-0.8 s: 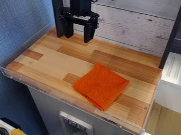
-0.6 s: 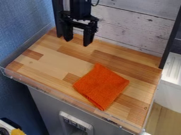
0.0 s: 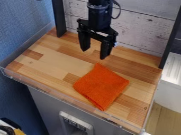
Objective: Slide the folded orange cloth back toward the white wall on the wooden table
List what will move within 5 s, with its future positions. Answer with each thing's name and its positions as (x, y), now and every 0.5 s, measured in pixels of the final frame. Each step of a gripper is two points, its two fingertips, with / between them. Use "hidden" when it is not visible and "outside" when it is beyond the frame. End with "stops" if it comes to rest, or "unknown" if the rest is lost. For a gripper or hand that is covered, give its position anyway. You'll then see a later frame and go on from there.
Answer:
folded orange cloth: (101, 86) (101, 86) (101, 86) (101, 86) (101, 86) (101, 86) (101, 86) (101, 86) (100, 85) (98, 80) (96, 75)
black robot gripper: (85, 51)/(102, 59) (92, 58)/(109, 69) (98, 69)/(107, 74) (102, 79)/(105, 81) (101, 83)/(104, 84) (97, 84)/(100, 86) (97, 85)/(100, 87) (98, 81)/(101, 83) (96, 74)/(99, 76) (93, 64)/(102, 66) (92, 50)/(110, 55)

